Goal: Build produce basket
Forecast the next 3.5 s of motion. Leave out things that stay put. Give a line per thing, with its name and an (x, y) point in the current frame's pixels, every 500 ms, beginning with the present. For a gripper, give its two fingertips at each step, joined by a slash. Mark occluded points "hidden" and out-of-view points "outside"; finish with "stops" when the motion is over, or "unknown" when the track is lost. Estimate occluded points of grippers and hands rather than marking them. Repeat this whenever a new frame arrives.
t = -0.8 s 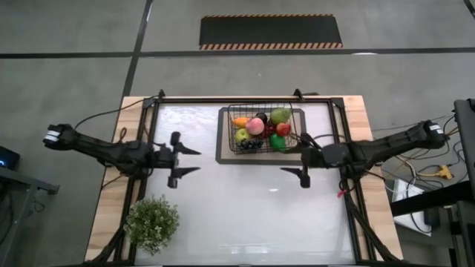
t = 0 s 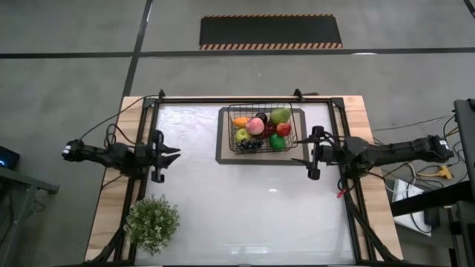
robot's left gripper: (182, 152)/(182, 155) (186, 154)/(186, 157) (188, 156)/(188, 159) (190, 157)/(190, 160) stops
robot's right gripper: (291, 157)/(293, 142) (302, 150)/(304, 137) (311, 150)/(309, 138) (301, 159)/(301, 147) (299, 162)/(299, 149) stops

